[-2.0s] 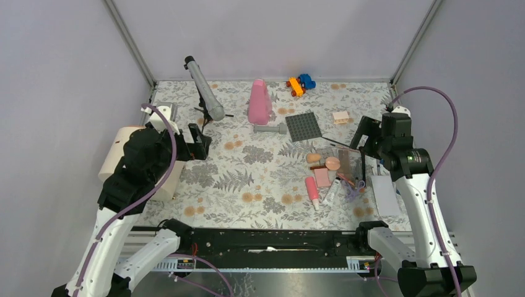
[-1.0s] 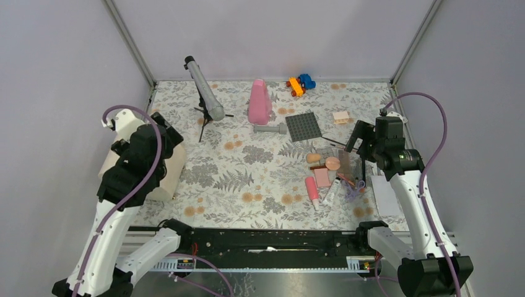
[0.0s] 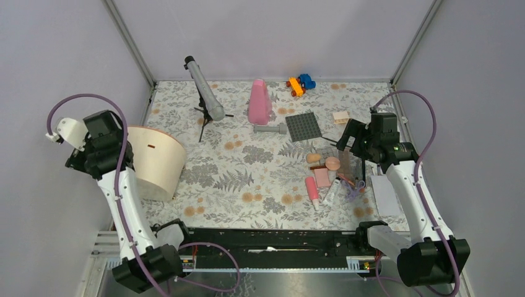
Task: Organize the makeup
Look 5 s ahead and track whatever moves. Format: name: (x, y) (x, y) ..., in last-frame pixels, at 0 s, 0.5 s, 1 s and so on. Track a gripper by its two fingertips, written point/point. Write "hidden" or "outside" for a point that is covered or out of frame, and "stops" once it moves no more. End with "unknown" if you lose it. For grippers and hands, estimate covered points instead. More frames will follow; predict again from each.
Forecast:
cream round drawer organizer: (148, 162) (150, 161) (157, 157) (173, 153) (192, 152) (197, 153) (194, 159) (201, 161) stops
robot's left gripper: (96, 167)/(110, 140) (102, 177)/(111, 149) (110, 161)/(119, 139) (133, 143)/(146, 125) (157, 135)/(174, 120) (162, 135)/(180, 120) (166, 128)/(184, 114) (180, 124)/(199, 113) (159, 134)/(180, 119) (160, 147)/(182, 133) (162, 146)/(184, 134)
robot's right gripper: (337, 145)/(359, 153) (337, 145)/(359, 153) (325, 144)/(344, 151) (286, 151)/(300, 155) (250, 163)/(266, 167) (229, 163)/(246, 166) (217, 187)/(236, 186) (217, 192)/(237, 189) (237, 179)/(257, 174) (255, 162)/(271, 164) (232, 152)/(248, 154)

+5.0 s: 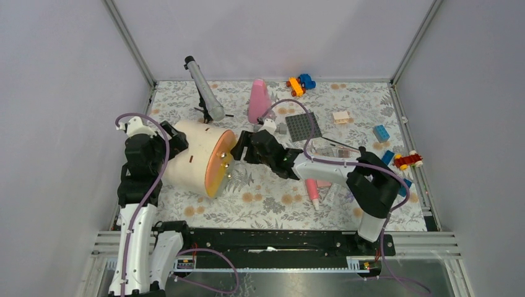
cream round drawer organizer: (199, 159) (199, 157) (200, 157) (199, 156) (199, 156) (195, 150) (197, 149) (200, 148) stops
green drawer with gold knob: (213, 169) (212, 167) (212, 167) (210, 167) (211, 167) (208, 159) (210, 158) (213, 157) stops
robot's left gripper: (162, 146)/(184, 134) (162, 147)/(185, 134) (163, 147)/(186, 135) (163, 147)/(186, 135) (163, 147)/(186, 135) (165, 147)/(188, 135) (168, 146)/(191, 135) (172, 144)/(195, 134) (174, 143)/(196, 134) (167, 145)/(190, 133) (167, 136)/(190, 123)
robot's right gripper: (232, 151)/(247, 153) (245, 152)/(262, 154) (237, 147)/(251, 148) (223, 141)/(237, 144) (235, 155)/(250, 159) (223, 138)/(238, 143) (241, 155)/(255, 160) (231, 170)/(242, 173) (221, 186)/(233, 188) (237, 172)/(252, 174) (238, 154)/(252, 157)

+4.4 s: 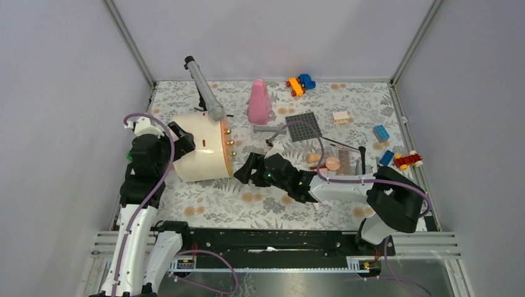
green drawer with gold knob: (215, 156) (214, 157) (213, 157) (214, 158) (217, 160) (217, 161) (217, 161) (217, 161) (217, 161) (223, 161) (235, 162)
robot's left gripper: (169, 145)/(191, 134) (167, 138)/(189, 125) (171, 132)/(193, 120) (173, 128)/(196, 119) (179, 132)/(201, 124) (176, 137)/(199, 129) stops
robot's right gripper: (235, 174)/(250, 176) (242, 157)/(257, 160) (225, 165)/(238, 166) (222, 175)/(235, 175) (233, 176)/(247, 177) (241, 164)/(250, 169) (240, 158)/(245, 164) (237, 159)/(239, 163) (238, 160)/(239, 164) (242, 163)/(243, 165) (258, 164)/(259, 166)

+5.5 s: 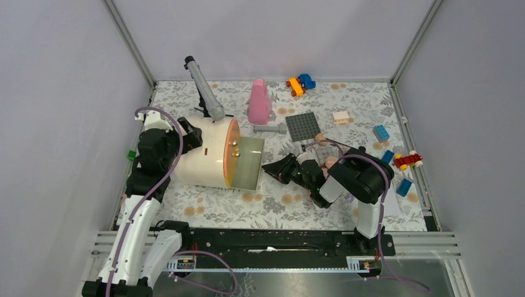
pink cosmetic tube: hidden (313, 192) (313, 192) (313, 192) (313, 192) (311, 192) (306, 191) (305, 191) (307, 191) (302, 191) (300, 190)
robot's right gripper: (264, 166)/(265, 168) (270, 166)/(271, 168) (271, 165)/(279, 171) (292, 148)/(314, 151) (303, 176)/(320, 174) (305, 185)/(316, 183) (299, 182)/(307, 183) (305, 177)/(316, 190) (303, 165)/(324, 164) (308, 189)/(310, 164) (305, 199)/(298, 177)

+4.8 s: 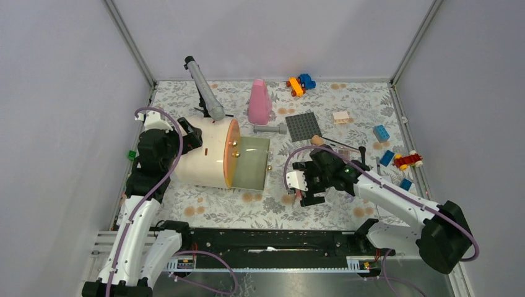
pink cosmetic tube: (300, 190) (299, 189) (298, 188) (296, 177) (283, 146) (265, 153) (256, 154) (252, 154) (252, 163) (250, 169) (250, 168)
robot's right gripper: (306, 198)/(300, 174) (306, 200)/(298, 178) (308, 199)/(302, 184) (303, 188)/(302, 181) (281, 154)/(285, 148) (263, 153)/(270, 151) (253, 159)/(260, 157) (249, 159)/(256, 156) (248, 164)/(260, 158) (253, 150)/(268, 143) (318, 141)/(340, 142)

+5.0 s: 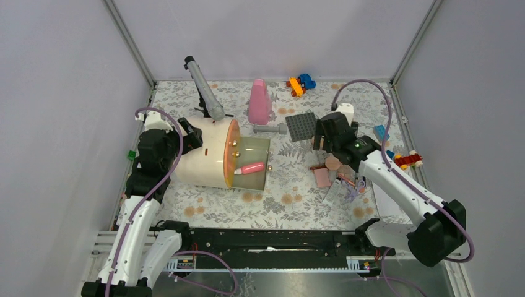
robot's right gripper: (319, 141)/(341, 143) (320, 155)/(342, 159) (313, 157)/(336, 162) (323, 157)/(345, 165) (329, 155)/(350, 165) (329, 170)/(346, 181) (330, 177)/(339, 183) (329, 176)/(347, 187) (328, 179)/(347, 187) (330, 187)/(342, 190) (332, 182)/(337, 183)

